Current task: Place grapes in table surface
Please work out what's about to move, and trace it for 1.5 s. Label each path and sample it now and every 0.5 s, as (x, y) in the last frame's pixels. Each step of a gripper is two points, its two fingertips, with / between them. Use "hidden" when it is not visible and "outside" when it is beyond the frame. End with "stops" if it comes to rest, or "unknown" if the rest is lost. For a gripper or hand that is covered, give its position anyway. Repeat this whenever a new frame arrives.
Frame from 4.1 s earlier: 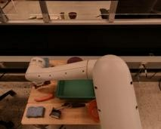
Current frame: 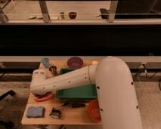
robot's right gripper: (40, 95)/(39, 87) (41, 99)/(39, 83) (42, 99)/(41, 82) (41, 96)/(41, 85)

